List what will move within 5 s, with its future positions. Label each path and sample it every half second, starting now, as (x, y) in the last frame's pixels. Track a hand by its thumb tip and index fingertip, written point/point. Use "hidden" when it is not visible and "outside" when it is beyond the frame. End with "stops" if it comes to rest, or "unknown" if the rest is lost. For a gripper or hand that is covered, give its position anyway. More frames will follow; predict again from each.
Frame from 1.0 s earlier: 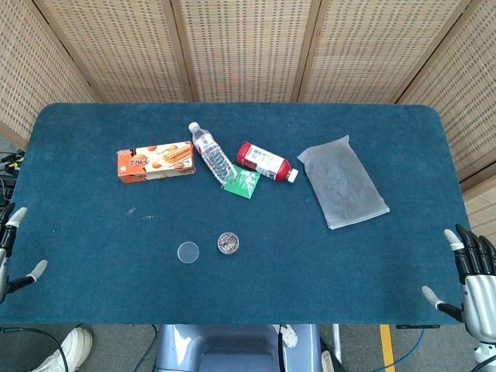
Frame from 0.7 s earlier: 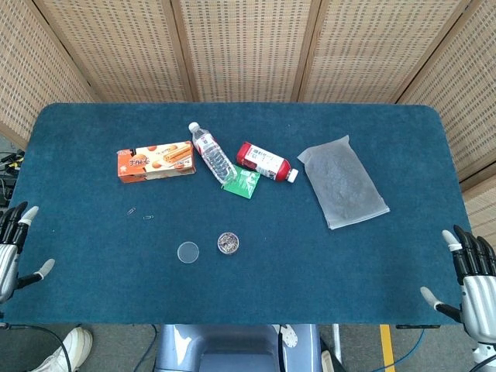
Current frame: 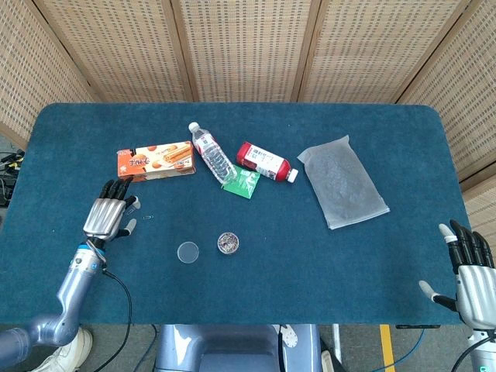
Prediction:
left robot hand: (134, 221)/(138, 207) (141, 221)/(143, 210) (143, 222)/(145, 212) (146, 222)/(148, 215) (146, 221)/(147, 216) (149, 219)/(150, 216) (154, 218)/(154, 216) (159, 217)/(159, 215) (206, 221)/(206, 221) (229, 232)/(229, 231) (232, 238)/(233, 236)

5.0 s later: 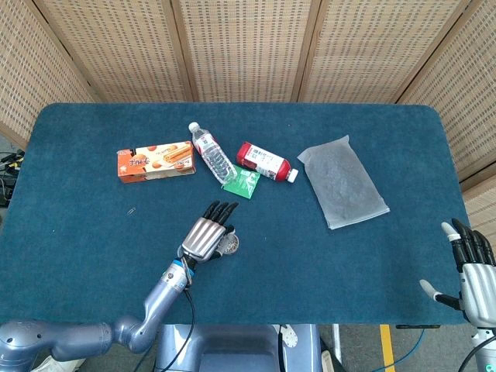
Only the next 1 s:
left robot hand: (232, 238)/(233, 236) (229, 250)/(243, 211) (168, 225)/(175, 171)

